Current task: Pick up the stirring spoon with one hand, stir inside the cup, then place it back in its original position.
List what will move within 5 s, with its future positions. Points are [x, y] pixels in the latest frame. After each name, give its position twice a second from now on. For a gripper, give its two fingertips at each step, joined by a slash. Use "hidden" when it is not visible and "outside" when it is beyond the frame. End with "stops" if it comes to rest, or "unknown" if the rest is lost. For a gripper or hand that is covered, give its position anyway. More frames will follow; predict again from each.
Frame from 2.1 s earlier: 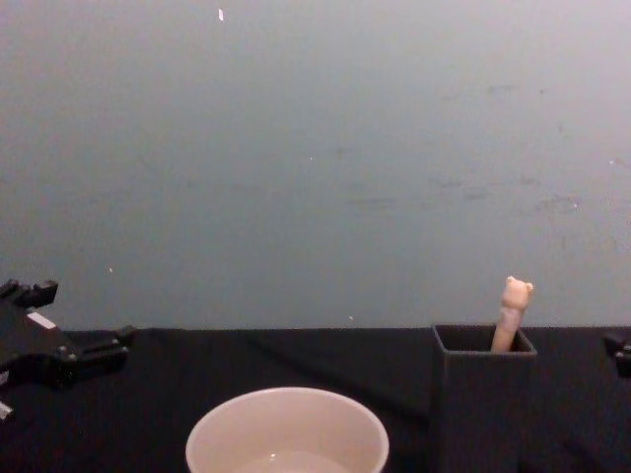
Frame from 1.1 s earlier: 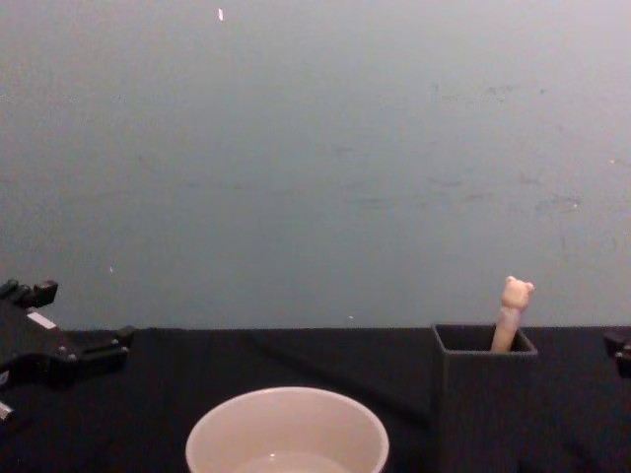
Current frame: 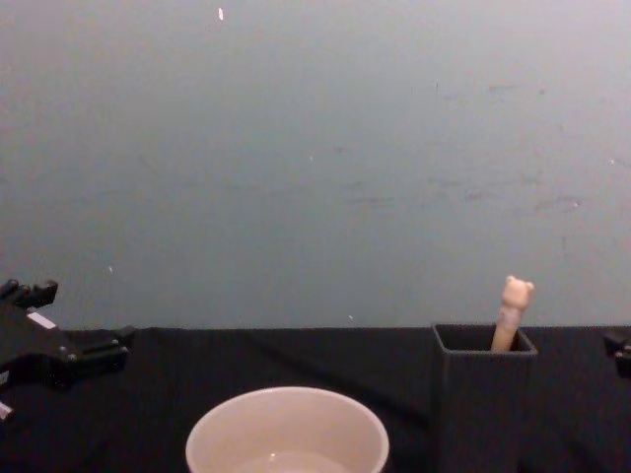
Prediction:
metal spoon with bear handle: [491, 383] [491, 383] [491, 383] [491, 383] [491, 383] [491, 383] [491, 383] [494, 382] [500, 327] [507, 258] [472, 210]
robot's right gripper: [616, 342]/outside [610, 342]/outside [569, 331]/[629, 300] [511, 305]/[568, 291] [466, 305]/[524, 291] [459, 310]/[517, 292] [464, 306]/[511, 292] [479, 302]/[500, 296] [482, 289]/[495, 284] [490, 195]/[503, 191] [482, 108]/[495, 104]

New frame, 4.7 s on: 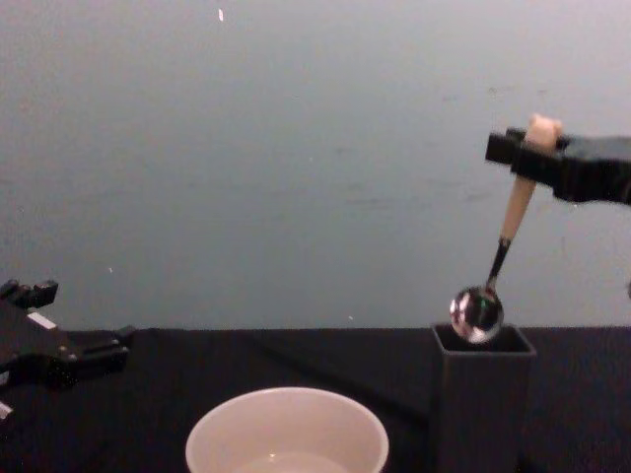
metal spoon with bear handle: [510, 231] [448, 196] [367, 282] [298, 363] [283, 388] [315, 385] [307, 386] [299, 386] [297, 383] [318, 398] [327, 409]
robot's right gripper: [497, 145]/[510, 141] [437, 111]/[450, 107] [306, 192]/[319, 183] [264, 283]/[277, 271] [245, 312]/[259, 300] [277, 307]/[289, 294] [279, 332]/[291, 317] [225, 327]/[239, 313] [257, 308]/[271, 297] [293, 308]/[307, 297] [287, 336]/[300, 323]

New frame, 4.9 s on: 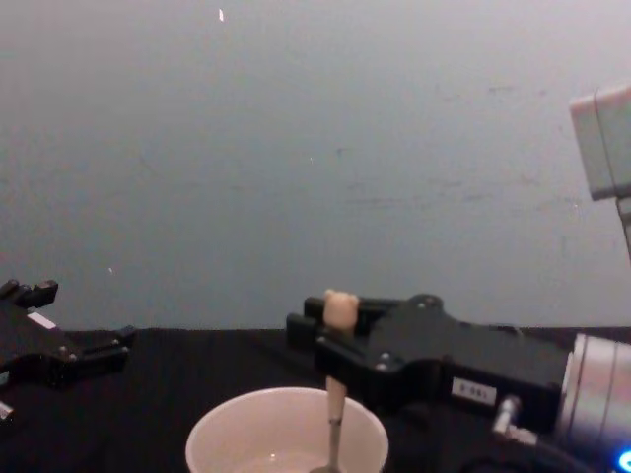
metal spoon with bear handle: [335, 410] [296, 403] [279, 403] [294, 414] [309, 425] [307, 416] [294, 394] [308, 390] [298, 411] [288, 431] [281, 398]
robot's right gripper: [299, 325]/[312, 313] [232, 337]/[248, 324] [252, 308]/[267, 298] [277, 313]/[291, 303] [298, 325]/[312, 315] [241, 346]/[257, 335] [259, 317]/[274, 308] [280, 313]/[295, 304] [293, 306]/[307, 298] [270, 342]/[285, 330] [230, 315]/[246, 305]

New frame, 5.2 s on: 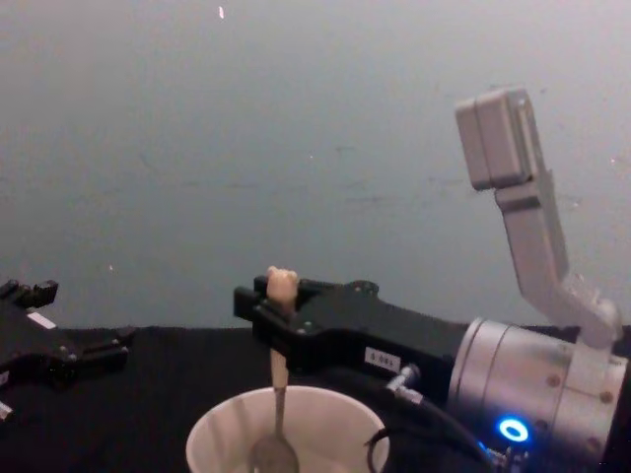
metal spoon with bear handle: [279, 379] [313, 380] [317, 382] [313, 380] [316, 359] [335, 260] [438, 172] [496, 216] [490, 271] [486, 318] [482, 346]
robot's right gripper: [244, 302]/[259, 293] [281, 302]/[296, 294] [285, 304]/[300, 296] [282, 302]/[296, 294] [280, 296]/[295, 288] [306, 173]/[322, 168] [413, 83]/[428, 79] [467, 129]/[483, 124] [460, 185]/[476, 181] [465, 233]/[481, 232] [462, 263]/[478, 261]

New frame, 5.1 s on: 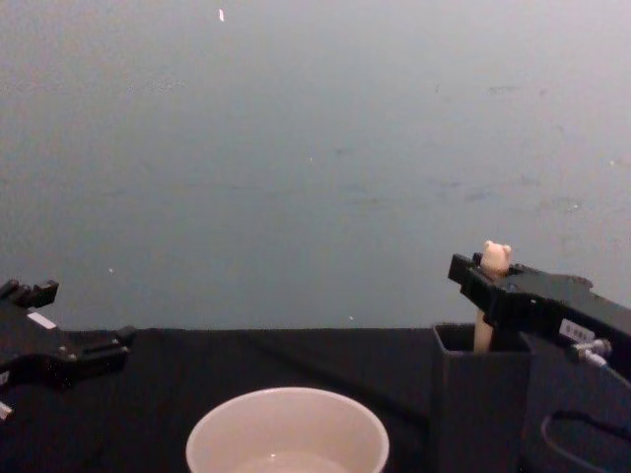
metal spoon with bear handle: [481, 352] [480, 364] [480, 377] [488, 380] stops
robot's right gripper: [461, 267]/[477, 266] [460, 280]/[476, 278] [456, 279]/[478, 277] [437, 280]/[493, 273] [431, 262]/[502, 254] [546, 156]/[624, 151] [563, 321]/outside [552, 353]/[626, 336] [553, 348]/[628, 332] stops

